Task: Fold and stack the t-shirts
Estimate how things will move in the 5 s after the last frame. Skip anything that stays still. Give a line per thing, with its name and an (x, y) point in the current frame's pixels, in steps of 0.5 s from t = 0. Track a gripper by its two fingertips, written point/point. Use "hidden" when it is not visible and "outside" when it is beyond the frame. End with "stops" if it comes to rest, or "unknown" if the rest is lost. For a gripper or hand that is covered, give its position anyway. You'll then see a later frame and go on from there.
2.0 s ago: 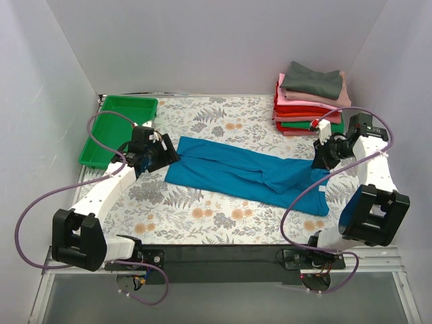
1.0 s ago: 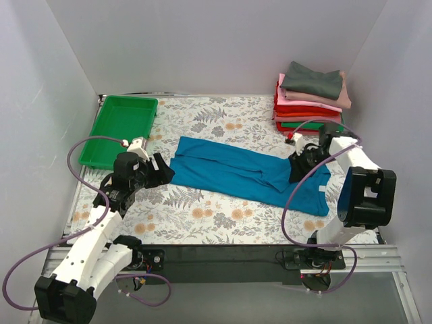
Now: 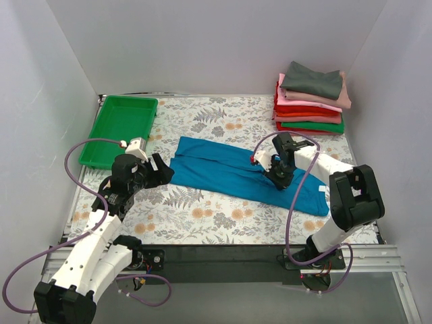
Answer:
teal t-shirt: (248, 175) (248, 175) (248, 175) (248, 175) (251, 173) (257, 167) (256, 169) (252, 179) (248, 188) stops
robot's left gripper: (157, 173)/(173, 170) (157, 174)/(173, 171) (166, 176)/(181, 174) (168, 177)/(182, 175) (174, 179)/(187, 178) (177, 163)/(191, 162) (173, 171)/(187, 169) (179, 184)/(180, 183) (183, 238)/(192, 235) (213, 185)/(235, 188) (250, 154)/(263, 162)
robot's right gripper: (279, 188)/(279, 188) (275, 182)/(278, 175) (316, 168)/(326, 163) (316, 167)/(325, 164) (322, 154)/(322, 154) (319, 157)/(328, 153) (289, 177)/(296, 170) (287, 178)/(295, 171) (288, 177)/(296, 169) (291, 178)/(301, 170) (297, 177)/(308, 170)

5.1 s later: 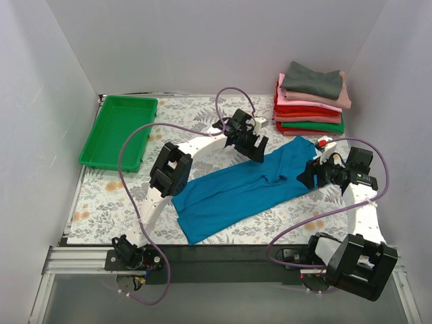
teal t-shirt: (248, 188) (248, 188) (233, 191) (198, 191) (194, 187) (193, 185) (202, 174) (209, 167) (209, 167) (212, 169) (218, 174)
robot's left gripper: (251, 155)/(263, 162) (263, 161)/(267, 163) (241, 167)/(242, 167) (189, 154)/(192, 152) (169, 136)/(185, 129) (156, 150)/(173, 145) (157, 155)/(173, 150) (160, 181)/(177, 172) (159, 205)/(173, 195) (168, 207)/(173, 204) (188, 220)/(190, 219)
robot's right gripper: (297, 177)/(308, 170) (299, 176)/(311, 170) (300, 176)/(311, 170) (289, 180)/(299, 173) (256, 153)/(267, 150) (245, 140)/(249, 139) (249, 108)/(250, 107) (234, 158)/(235, 142) (226, 235)/(215, 223) (217, 228)/(213, 223) (241, 236)/(241, 236)

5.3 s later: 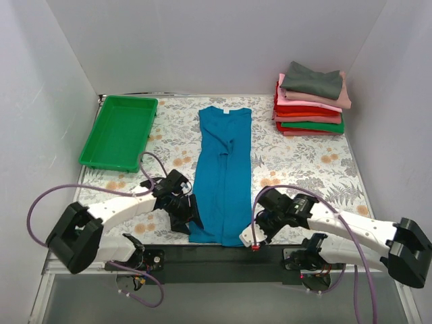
robot's left gripper: (190, 232)/(203, 226) (190, 162)/(203, 154) (202, 139)/(206, 137) (198, 134)/(202, 133) (175, 141)/(195, 139) (206, 192)/(211, 216) (196, 226)/(194, 247) (199, 230)/(198, 237) (200, 232)/(200, 234) (198, 232)/(198, 234) (198, 235)/(198, 237)
robot's right gripper: (259, 233)/(255, 226) (273, 182)/(277, 173) (272, 182)/(275, 174) (272, 182)/(275, 174) (258, 212)/(255, 188) (256, 242)/(245, 227) (254, 240)/(245, 227) (252, 239)/(244, 227) (251, 244)/(244, 235) (249, 244)/(243, 236) (249, 237)/(249, 237)

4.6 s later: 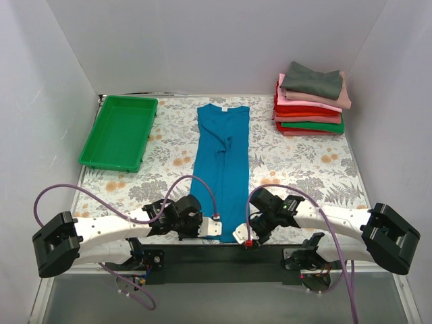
teal t-shirt: (220, 173) (220, 176) (221, 169) (221, 161) (221, 154) (221, 150) (221, 149) (221, 149) (221, 149) (220, 151) (216, 157)
robot's left gripper: (198, 232)/(198, 234) (198, 236)/(198, 238) (201, 229)/(201, 231) (202, 185)/(202, 187) (208, 158)/(209, 160) (207, 148)/(207, 150) (196, 129)/(210, 145) (195, 174)/(199, 194) (198, 178)/(200, 195) (198, 178)/(199, 185) (202, 197)/(202, 198)
robot's right gripper: (249, 243)/(244, 236) (249, 237)/(249, 237) (246, 220)/(246, 220) (242, 185)/(242, 185) (242, 164)/(242, 164) (242, 150)/(242, 150) (243, 148)/(250, 138) (244, 195)/(241, 178) (242, 188)/(240, 172) (241, 191)/(240, 178) (242, 193)/(242, 193)

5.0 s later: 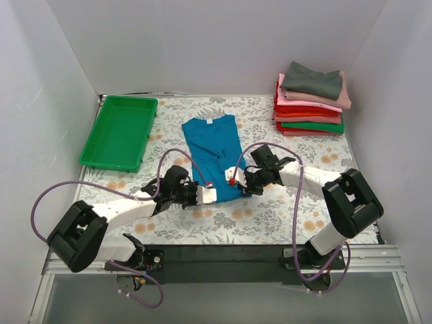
teal t-shirt: (216, 159) (216, 167) (216, 166) (215, 153) (214, 145) (213, 144) (213, 144) (212, 146) (228, 132) (248, 114) (273, 86)
robot's left gripper: (202, 197)/(203, 199) (200, 215)/(200, 217) (190, 158)/(191, 160) (189, 138)/(190, 139) (180, 120)/(193, 127) (161, 108)/(180, 110) (161, 141)/(179, 141) (158, 156)/(176, 160) (156, 165)/(175, 172) (159, 166)/(177, 176) (162, 168)/(180, 178)
robot's right gripper: (242, 193)/(242, 193) (248, 210)/(248, 210) (233, 150)/(233, 150) (226, 127)/(226, 127) (228, 125)/(234, 117) (233, 124)/(246, 118) (228, 131)/(235, 128) (228, 134)/(228, 134) (235, 112)/(235, 112) (255, 96)/(255, 96) (279, 64)/(279, 64)

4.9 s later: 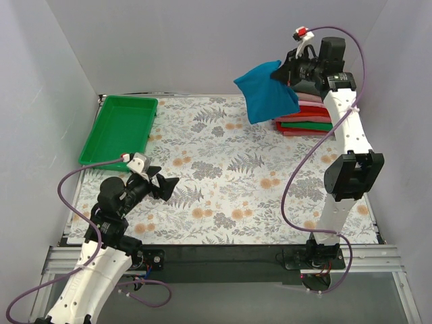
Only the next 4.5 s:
teal t-shirt: (267, 93) (291, 60) (300, 56) (308, 63) (312, 72) (312, 76) (313, 78) stops
robot's left gripper: (161, 167)/(179, 177) (164, 168)/(181, 179) (166, 168)/(183, 180) (167, 169)/(183, 180) (167, 169)/(184, 181) (169, 170)/(186, 183) (170, 170)/(186, 183) (166, 168)/(184, 179) (160, 152)/(180, 157) (156, 153)/(177, 154)
robot's right gripper: (272, 74)/(272, 74) (304, 37)/(304, 37) (310, 34)/(310, 34) (326, 39)/(326, 39) (333, 51)/(333, 51) (336, 50)/(336, 50) (336, 61)/(350, 58) (313, 73)/(330, 66) (328, 99)/(349, 89) (342, 142)/(372, 139)

